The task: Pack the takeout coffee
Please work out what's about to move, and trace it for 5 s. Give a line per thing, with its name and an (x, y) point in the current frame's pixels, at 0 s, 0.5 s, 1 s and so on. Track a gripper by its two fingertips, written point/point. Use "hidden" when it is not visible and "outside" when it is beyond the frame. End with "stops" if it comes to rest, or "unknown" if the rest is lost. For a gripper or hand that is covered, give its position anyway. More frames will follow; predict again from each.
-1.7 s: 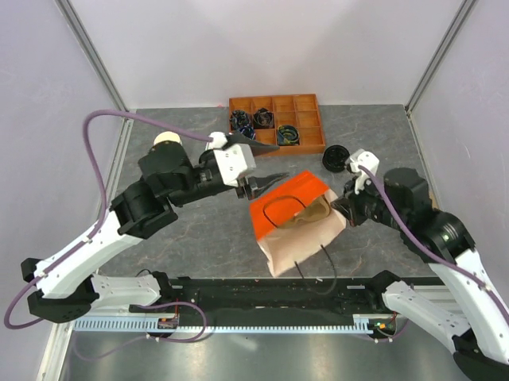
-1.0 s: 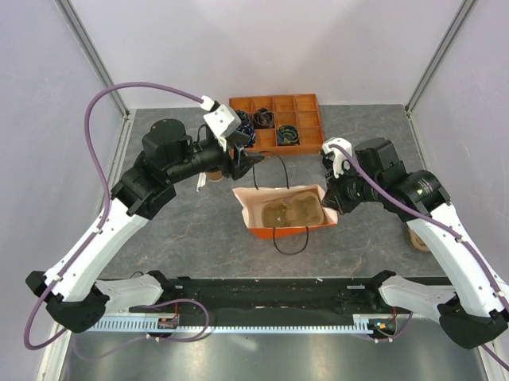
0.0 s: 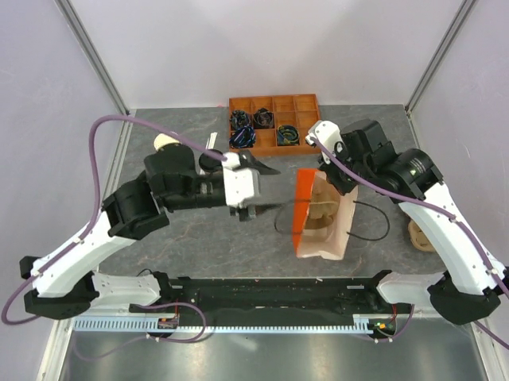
orange paper bag: (324, 213) (326, 214) (324, 215) (321, 218) (314, 224) (311, 228) (308, 231) (306, 233) (303, 235) (302, 234) (299, 231)
brown cardboard cup carrier: (319, 210) (321, 209) (322, 210) (318, 215) (310, 225) (307, 229) (304, 232) (302, 233) (299, 235) (297, 237) (294, 238)
robot's left gripper: (282, 174)/(285, 204) (325, 213)/(322, 233) (323, 220)/(318, 236) (322, 209)/(318, 226) (318, 219)/(318, 219) (321, 221)/(321, 221) (313, 229)/(313, 229) (306, 236)/(306, 236) (310, 225)/(305, 245) (316, 214)/(310, 244) (315, 205)/(312, 232)
robot's right gripper: (329, 179)/(329, 179) (332, 182)/(332, 182) (328, 184)/(328, 184) (326, 188)/(326, 188) (326, 191)/(326, 191) (327, 192)/(327, 192) (327, 191)/(327, 191) (325, 193)/(325, 193) stops

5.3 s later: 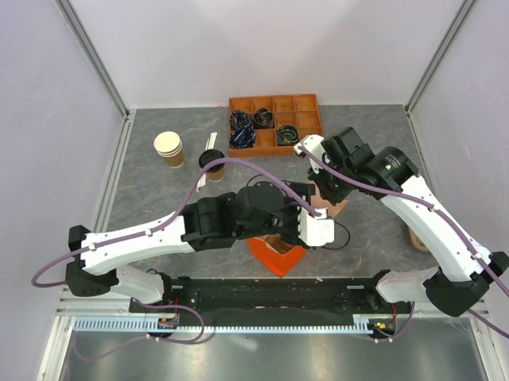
orange paper bag: (295, 229) (295, 229) (293, 227) (318, 223) (312, 220) (311, 216) (310, 211) (308, 205) (306, 198) (306, 193) (293, 197)
brown cardboard cup carrier: (292, 233) (293, 233) (292, 232) (313, 219) (310, 223) (308, 221) (307, 217) (305, 212) (302, 206) (303, 203) (293, 206)
robot's left gripper: (314, 190)/(315, 223) (274, 156)/(289, 187) (254, 158)/(271, 186) (226, 152)/(248, 170) (218, 143)/(240, 153) (205, 144)/(227, 151) (209, 146)/(228, 151) (208, 146)/(228, 149) (208, 142)/(227, 147) (204, 141)/(223, 147) (199, 147)/(219, 156)
robot's right gripper: (323, 196)/(323, 196) (313, 196)/(331, 174) (322, 194)/(322, 194) (339, 188)/(339, 188) (339, 182)/(339, 182) (342, 180)/(351, 174) (321, 172)/(334, 144) (309, 172)/(309, 149) (307, 171)/(307, 170) (316, 164)/(316, 164) (308, 166)/(308, 166)

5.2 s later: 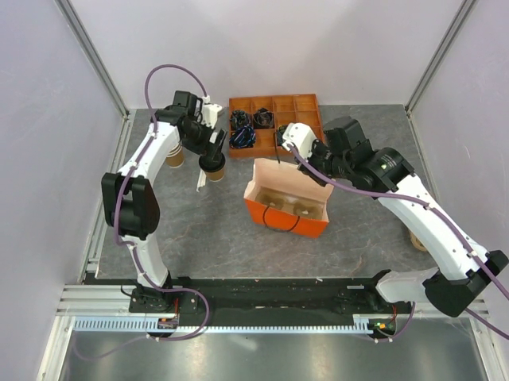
orange paper bag: (288, 198) (284, 193) (282, 195) (283, 195) (284, 191) (287, 195) (282, 197) (279, 200) (276, 205) (276, 212) (277, 212)
coffee cup with black lid: (212, 164) (212, 164) (212, 164) (212, 164) (212, 164) (213, 150) (234, 159) (258, 184) (264, 206) (257, 209) (262, 207)
brown cardboard cup carrier: (289, 207) (286, 200) (284, 203) (285, 203) (282, 195) (287, 197) (284, 201) (281, 207) (279, 212) (279, 215) (282, 216)
robot's left gripper: (201, 151)/(220, 160) (203, 151)/(220, 163) (205, 153)/(221, 165) (207, 154)/(221, 165) (206, 154)/(219, 165) (199, 138)/(215, 152) (227, 153)/(235, 178) (253, 174)/(261, 197) (253, 192)/(263, 213) (248, 196)/(258, 217) (254, 196)/(264, 217)
robot's right gripper: (304, 170)/(304, 170) (300, 170)/(300, 170) (299, 170)/(299, 170) (299, 169)/(299, 169) (299, 165)/(299, 165) (300, 169)/(300, 169) (298, 169)/(298, 169) (290, 171)/(290, 171) (287, 175)/(287, 175) (293, 186)/(293, 186) (295, 192)/(295, 192)

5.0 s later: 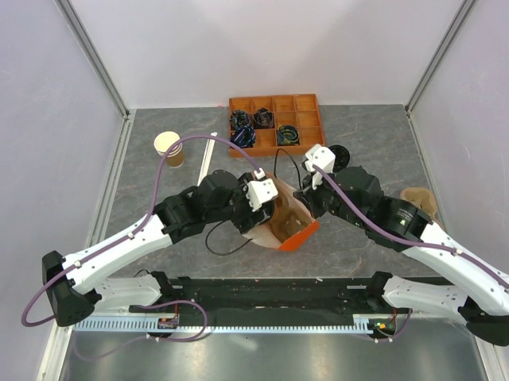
orange paper bag: (278, 213) (274, 210) (273, 210) (272, 209) (275, 211) (276, 215) (273, 216) (267, 215) (265, 213) (264, 211) (268, 209)
coffee cup with black lid: (262, 208) (262, 198) hidden hidden hidden hidden hidden hidden hidden hidden hidden
brown cardboard cup carrier: (282, 216) (279, 215) (277, 217) (276, 217) (278, 218) (279, 221) (276, 222) (273, 222) stops
robot's left gripper: (254, 196)/(264, 218) (256, 176)/(266, 198) (253, 171)/(262, 195) (256, 177)/(265, 199) (258, 184)/(267, 206) (264, 188)/(272, 209) (258, 194)/(265, 215) (256, 197)/(262, 219) (256, 196)/(262, 218) (256, 193)/(261, 216) (258, 189)/(263, 212)
robot's right gripper: (295, 192)/(295, 192) (290, 191)/(290, 191) (284, 193)/(284, 193) (282, 195)/(282, 195) (285, 202)/(285, 202) (290, 205)/(290, 205) (287, 192)/(300, 181) (272, 196)/(288, 178) (263, 191)/(276, 175) (263, 189)/(275, 173) (260, 184)/(272, 168)

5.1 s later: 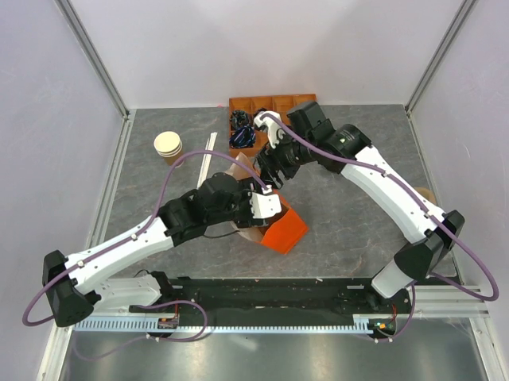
orange paper bag: (268, 209) (271, 206) (269, 205) (267, 205) (265, 205) (267, 205) (271, 204) (277, 199) (279, 199) stops
robot's left gripper: (258, 188)/(263, 211) (255, 185)/(261, 208) (248, 180)/(255, 203) (249, 182)/(255, 204) (255, 185)/(260, 207) (253, 184)/(258, 205) (257, 184)/(261, 205) (266, 181)/(269, 201) (270, 180)/(273, 199) stops
robot's right gripper: (260, 184)/(272, 169) (267, 178)/(272, 171) (275, 181)/(275, 181) (272, 180)/(272, 180) (271, 180)/(271, 180) (273, 179)/(273, 179) (278, 175)/(278, 175) (287, 170)/(287, 170) (295, 166)/(295, 166) stops

